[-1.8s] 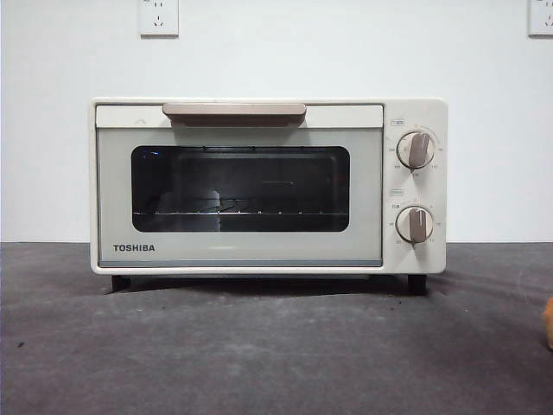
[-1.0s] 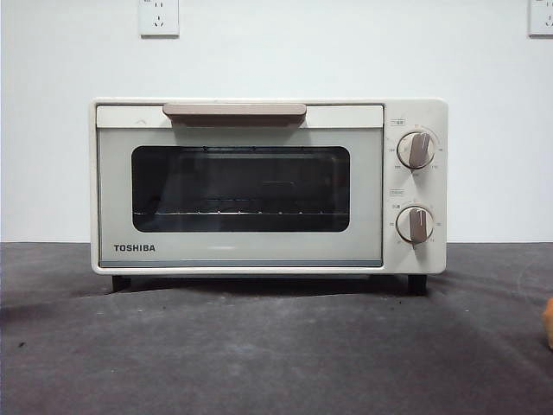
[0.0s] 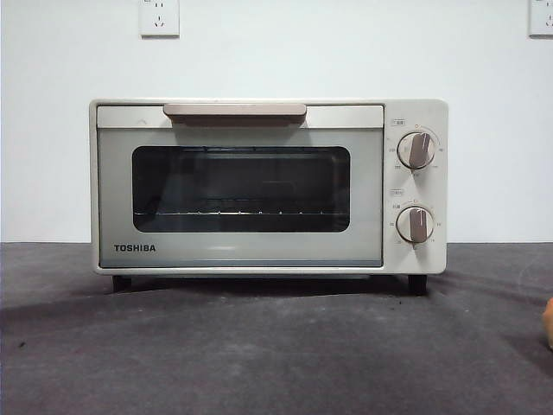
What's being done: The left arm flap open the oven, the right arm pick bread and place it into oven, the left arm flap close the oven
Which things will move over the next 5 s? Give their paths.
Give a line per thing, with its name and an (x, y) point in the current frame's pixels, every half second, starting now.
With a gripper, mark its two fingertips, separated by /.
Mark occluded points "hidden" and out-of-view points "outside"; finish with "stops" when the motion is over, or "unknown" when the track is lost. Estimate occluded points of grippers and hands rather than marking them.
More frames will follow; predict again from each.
golden bread roll: (550, 323) (550, 323) (550, 323) (550, 323) (550, 323) (550, 323) (550, 323) (549, 264) (549, 159) (550, 73) hidden
left gripper: outside outside (105, 1)/(107, 0) (105, 0)/(108, 0) (105, 1)/(108, 0) (105, 2)/(108, 0) (105, 2)/(108, 0) outside outside outside (203, 72)/(210, 66)
right gripper: outside outside (547, 15)/(551, 15) (538, 113)/(551, 113) (537, 229)/(551, 229) (540, 330)/(551, 330) (551, 320)/(551, 329) (551, 255)/(551, 263) outside outside outside

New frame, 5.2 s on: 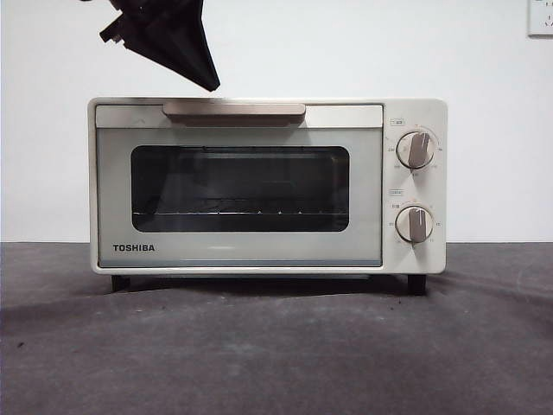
toaster oven door: (239, 185) (239, 185) (238, 185) (236, 186) (232, 189) (228, 206) (222, 302) stops
golden bread roll: hidden hidden hidden hidden hidden hidden hidden hidden (449, 24) (307, 128) (277, 157)
left gripper: (212, 90)/(219, 85) (220, 108)/(226, 104) (220, 107)/(227, 102) (221, 115)/(229, 110) (219, 132)/(226, 127) (184, 171)/(193, 164) (196, 181)/(208, 174) (164, 41)/(175, 34) outside outside outside
right gripper: outside outside outside outside outside outside outside outside (423, 0)/(488, 31) (280, 109)/(329, 135) (260, 138)/(297, 161)

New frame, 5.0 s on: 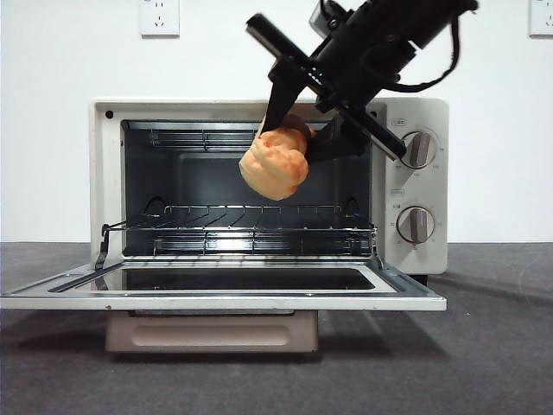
toaster oven door: (222, 300) (222, 300) (222, 300) (222, 300) (222, 300) (222, 300) (222, 300) (222, 300) (223, 298) (223, 271) (233, 201)
golden bread roll: (276, 156) (286, 172) (293, 181) (293, 195) (293, 199) (293, 199) (293, 199) (293, 199) (293, 199) (294, 193) (293, 186)
left gripper: outside outside outside outside outside (8, 91)/(18, 85) outside outside (0, 341)/(3, 335) (16, 315)/(25, 307) (87, 183)/(92, 177)
right gripper: (260, 137)/(296, 161) (269, 159)/(305, 176) (267, 173)/(316, 188) (262, 176)/(330, 199) (265, 97)/(347, 134) outside outside outside outside outside outside

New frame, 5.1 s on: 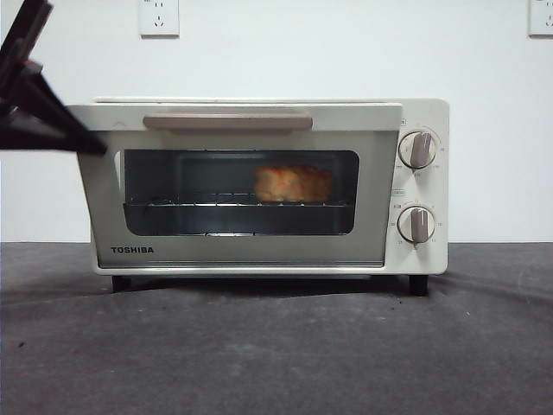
left gripper: (103, 153)/(106, 147) (113, 113)/(116, 108) (106, 37)/(109, 32) (79, 8)/(81, 2) outside outside outside outside outside outside outside

